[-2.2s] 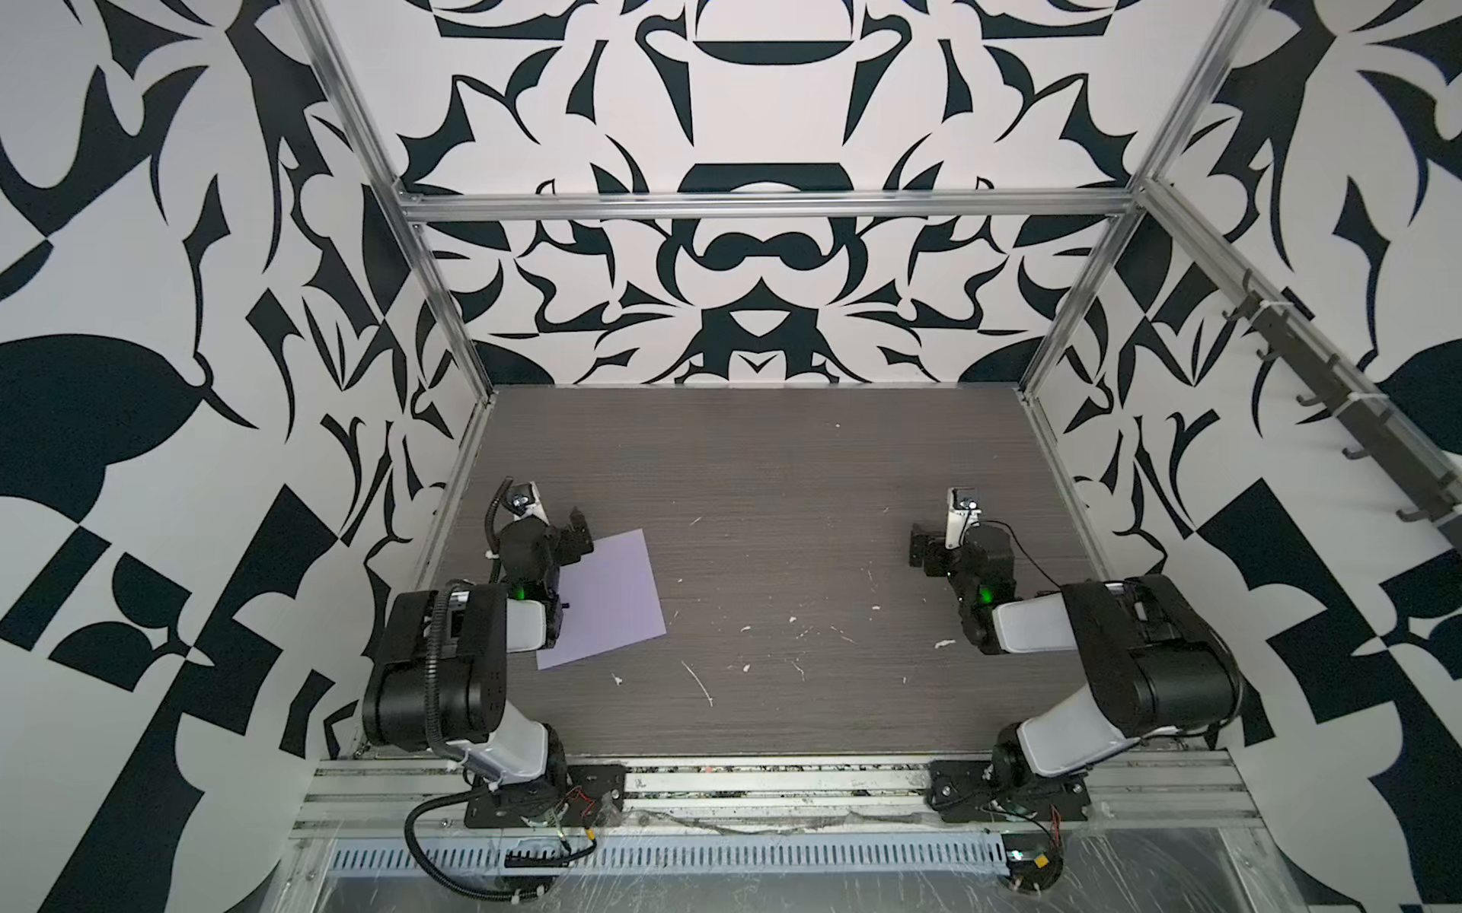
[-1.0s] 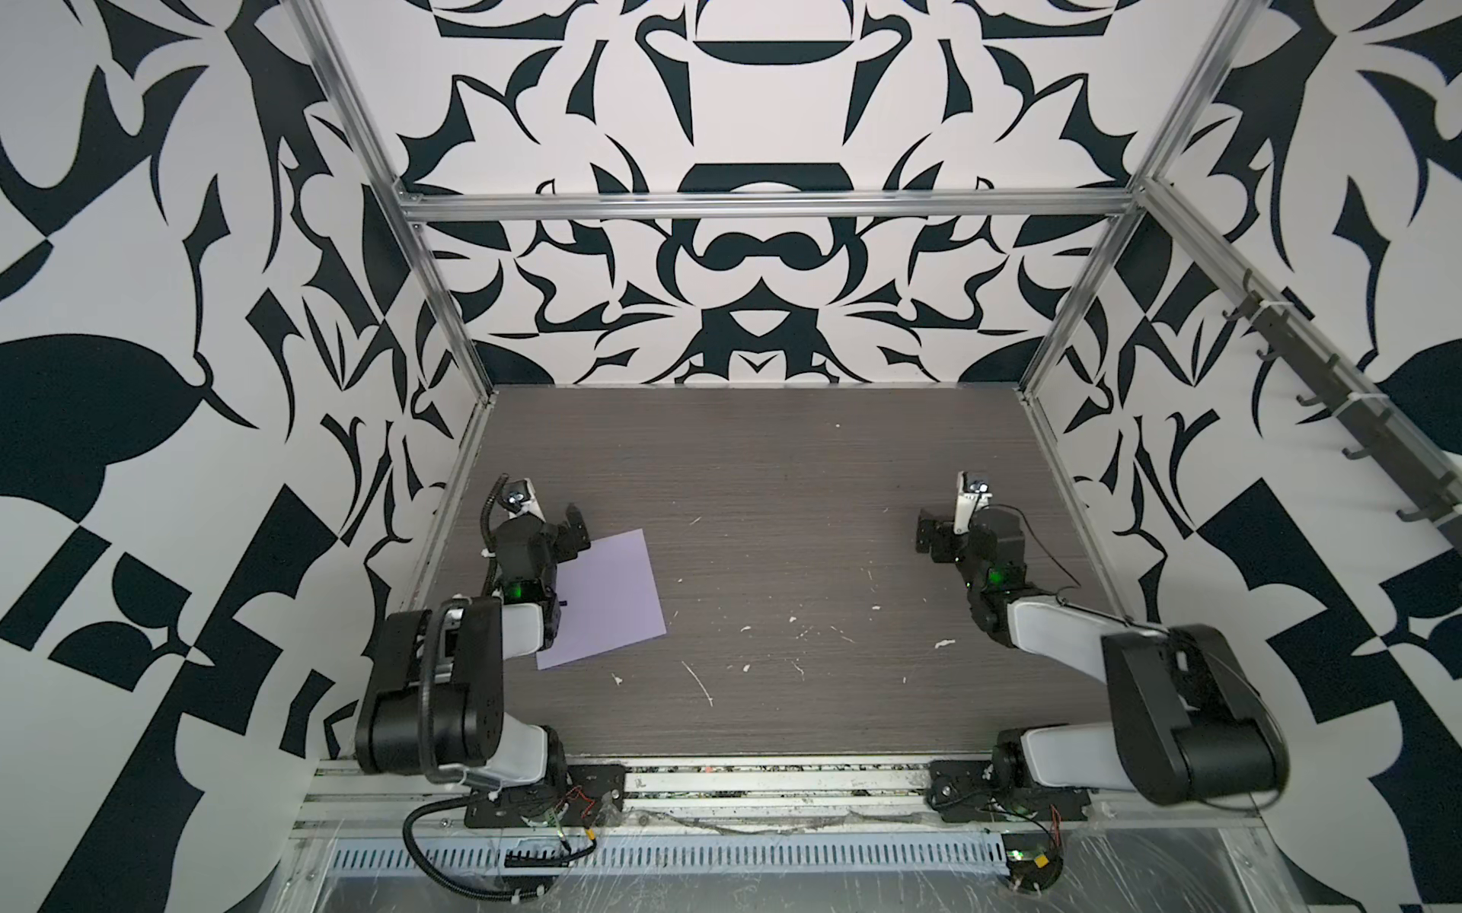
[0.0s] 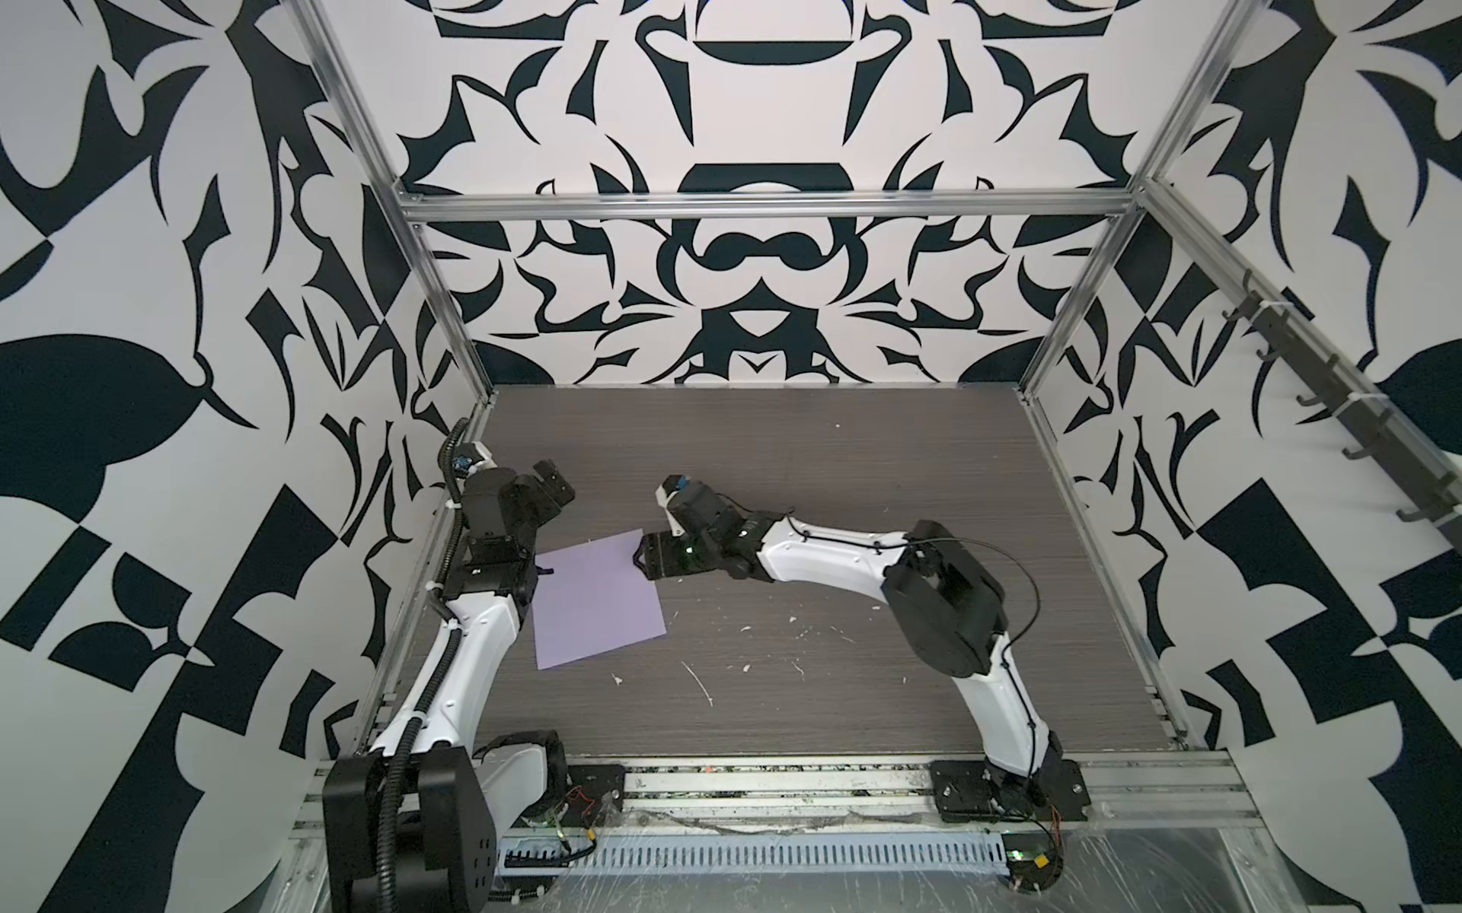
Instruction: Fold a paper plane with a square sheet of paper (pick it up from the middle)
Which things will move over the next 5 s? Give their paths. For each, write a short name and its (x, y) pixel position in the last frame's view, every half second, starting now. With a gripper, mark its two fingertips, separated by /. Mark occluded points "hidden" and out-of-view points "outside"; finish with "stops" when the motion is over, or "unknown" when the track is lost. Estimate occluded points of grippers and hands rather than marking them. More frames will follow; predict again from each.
lavender square paper sheet: (594, 598) (594, 598) (661, 598) (735, 599) (738, 600) (738, 600) (738, 600) (738, 600) (738, 600) (739, 600) (746, 588)
robot's left gripper: (498, 498)/(549, 463) (494, 504)/(545, 468) (503, 503)/(553, 468) (560, 490)/(603, 458) (664, 527)/(716, 507) (708, 570)/(764, 574) (714, 585)/(765, 593) (718, 587)/(768, 596) (716, 587)/(763, 596) (718, 588)/(761, 596) (725, 589)/(752, 593)
robot's right gripper: (636, 558)/(669, 553) (603, 570)/(633, 566) (651, 574)/(681, 573) (753, 579)/(786, 584) (809, 511)/(858, 524) (841, 533)/(890, 545) (831, 544)/(874, 558) stops

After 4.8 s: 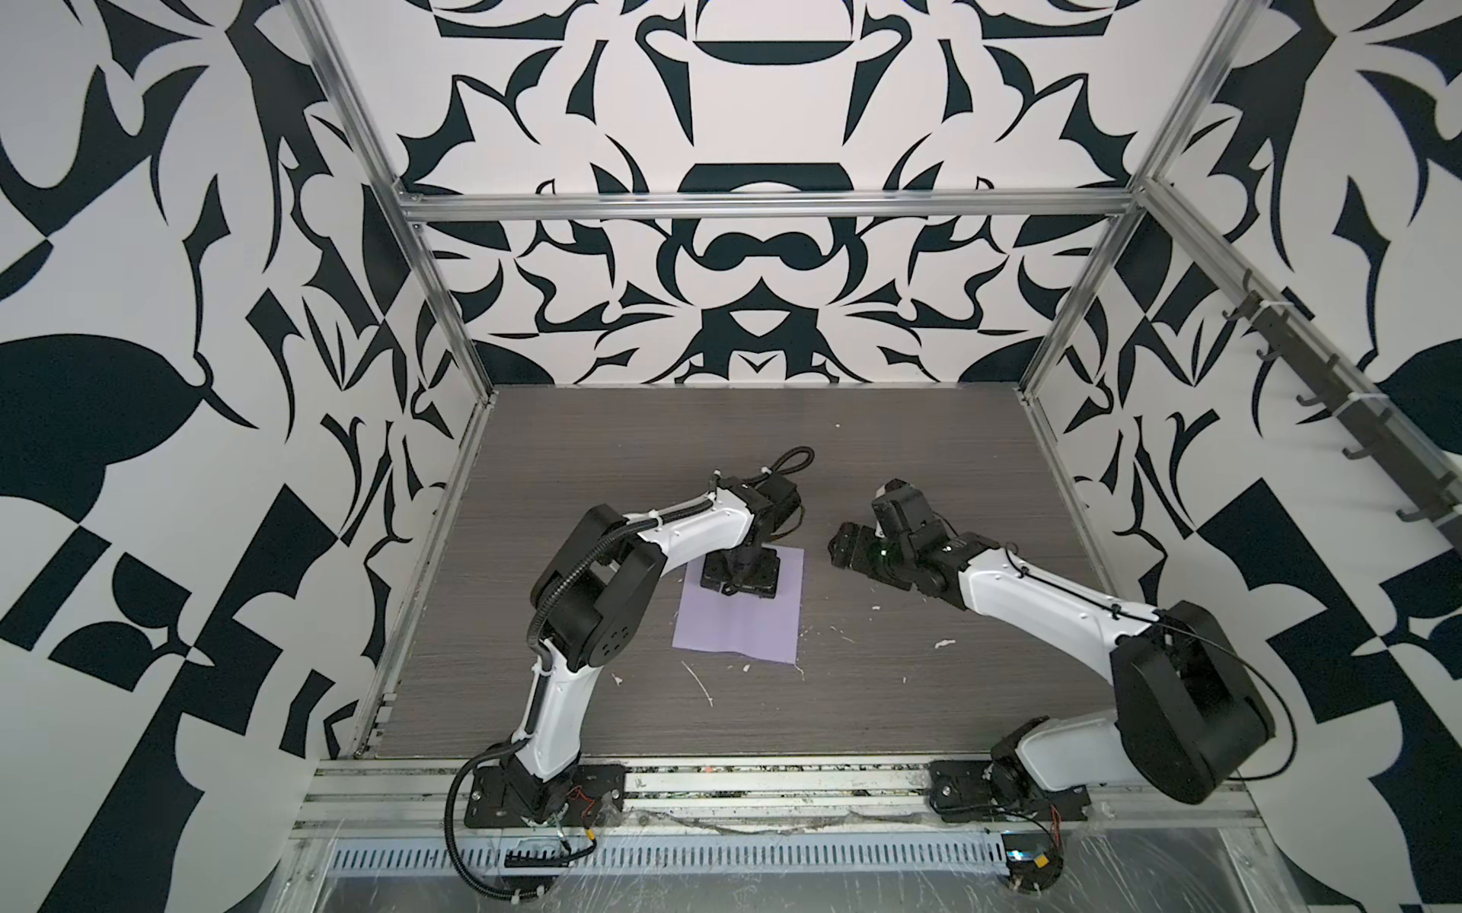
lavender square paper sheet: (740, 600) (752, 574) (765, 548) (782, 541) (778, 557) (768, 562) (765, 563) (759, 565) stops
robot's left gripper: (719, 588)/(759, 595) (732, 585)/(743, 586) (744, 523)/(754, 522) (767, 536)/(777, 530) (755, 556)/(766, 548) (743, 563)/(764, 550) (735, 564)/(754, 553) (732, 563)/(744, 556) (725, 566)/(738, 559) stops
robot's right gripper: (830, 546)/(871, 561) (834, 544)/(875, 559) (841, 534)/(880, 551) (819, 525)/(847, 534) (787, 550)/(800, 555) (777, 564)/(786, 568) (773, 557)/(782, 562) (778, 546)/(787, 550) (794, 536)/(804, 540) (791, 547)/(802, 551) (790, 548)/(800, 552)

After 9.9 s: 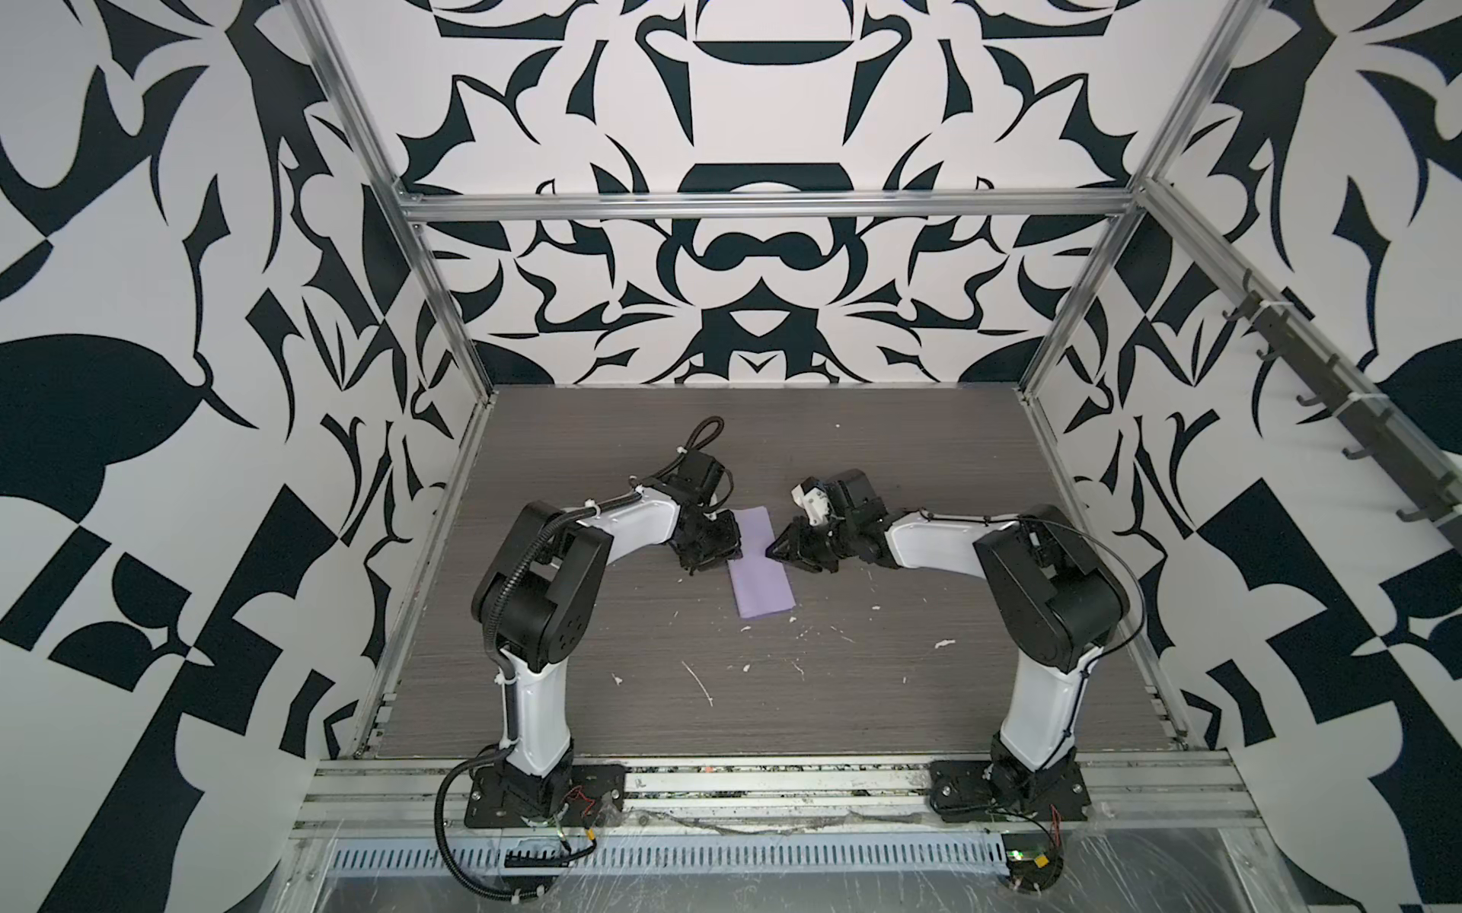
robot's right gripper: (766, 554)/(773, 557) (766, 554)/(773, 557) (821, 520)/(829, 523) (821, 533)/(829, 537) (817, 538)/(825, 541) (795, 539)/(802, 542) (777, 545)/(784, 548) (776, 544)/(783, 547) (778, 547)/(785, 549) (771, 532)/(776, 534) (774, 545)/(778, 547)

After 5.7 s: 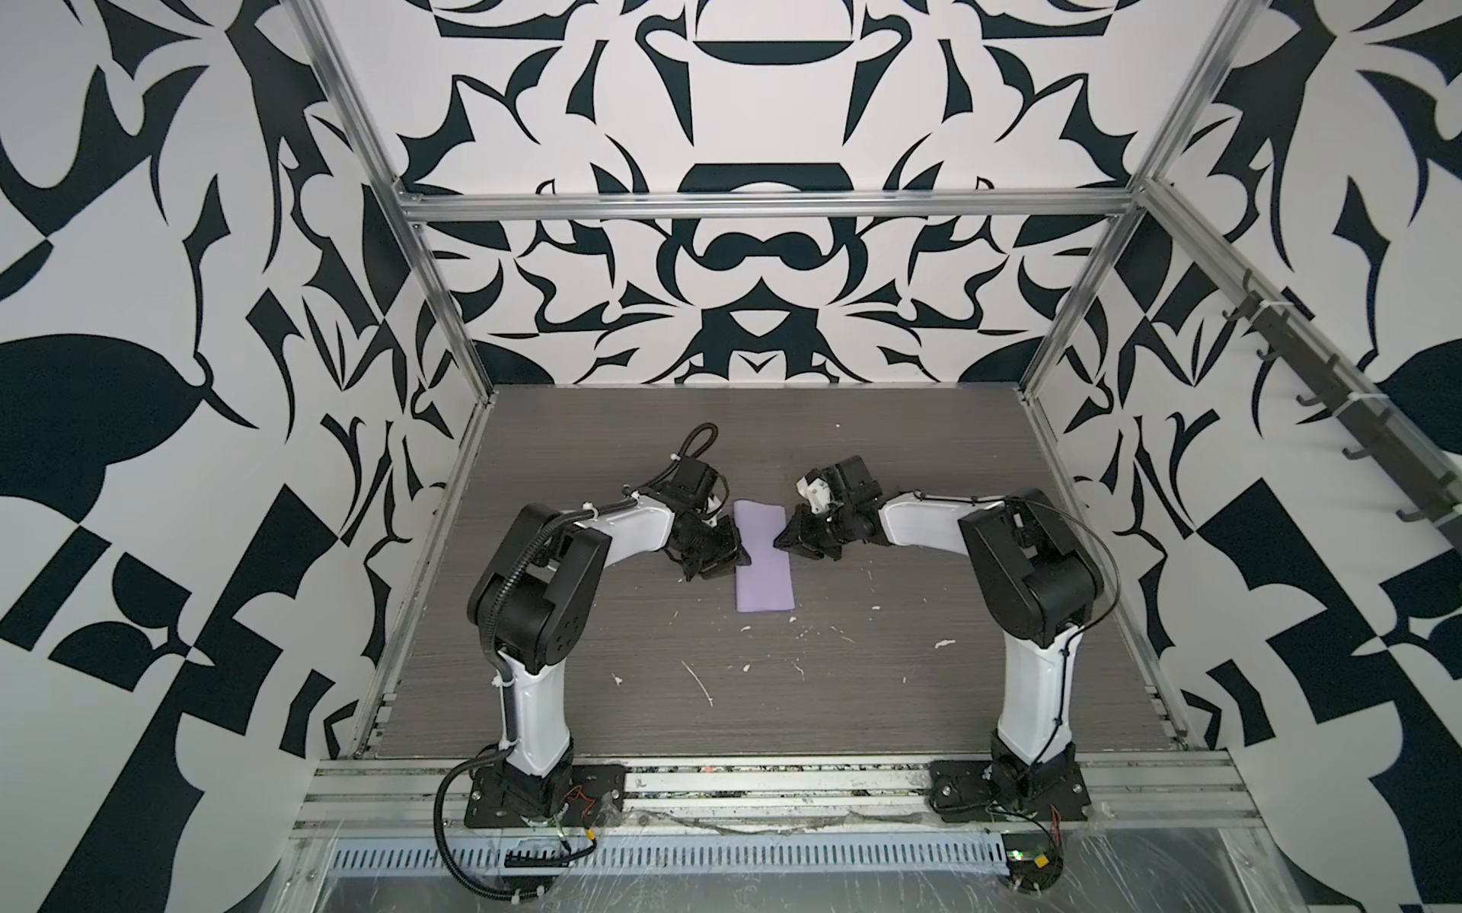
robot's left gripper: (737, 571)/(750, 563) (737, 571)/(749, 567) (737, 572)/(749, 567) (737, 572)/(750, 567) (738, 571)/(750, 566) (738, 568)/(753, 562) (728, 545)/(744, 539) (751, 544)/(758, 540) (745, 562)/(751, 560) (729, 563)/(735, 561) (747, 550)/(752, 548)
robot's right gripper: (774, 545)/(778, 547) (796, 523)/(805, 528) (806, 528)/(814, 533) (775, 542)/(781, 545) (772, 546)/(778, 548) (778, 553)/(780, 554) stops

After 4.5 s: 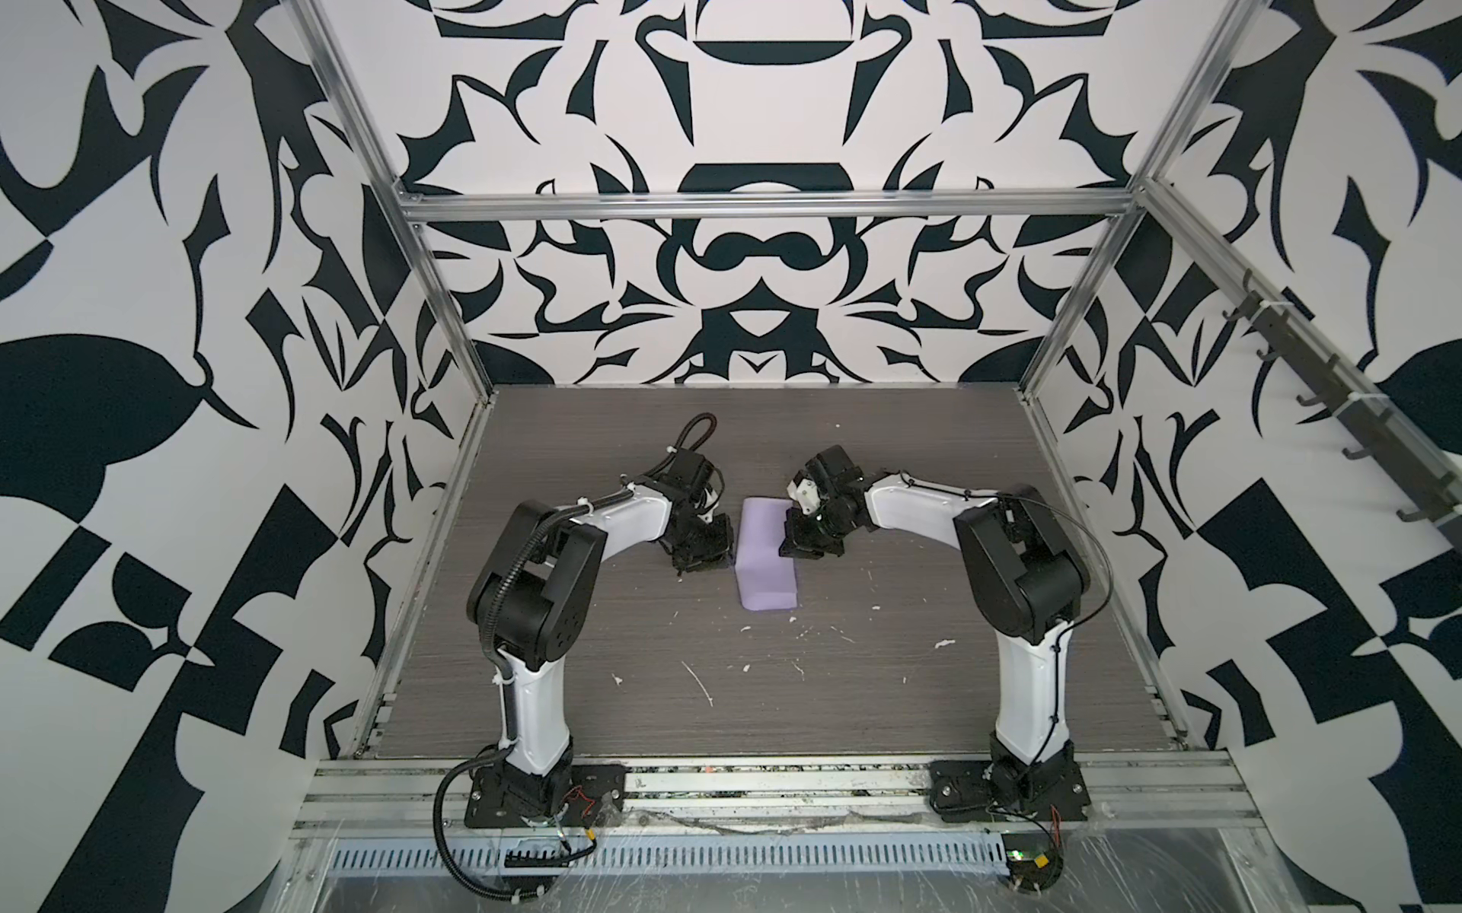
robot's left gripper: (729, 563)/(735, 561) (747, 550)/(752, 548) (726, 545)/(731, 543) (752, 521)/(757, 519) (726, 521)/(731, 519) (742, 511)/(747, 509) (724, 510)/(729, 507) (712, 505)/(718, 501) (730, 532)/(736, 529) stops
robot's right gripper: (784, 554)/(784, 554) (784, 554)/(784, 554) (784, 554)/(784, 554) (784, 554)/(784, 554) (784, 554)/(784, 554) (784, 554)/(784, 554) (784, 554)/(784, 554) (774, 537)/(774, 537) (772, 534)/(772, 534) (764, 521)/(764, 521) (731, 565)/(731, 565)

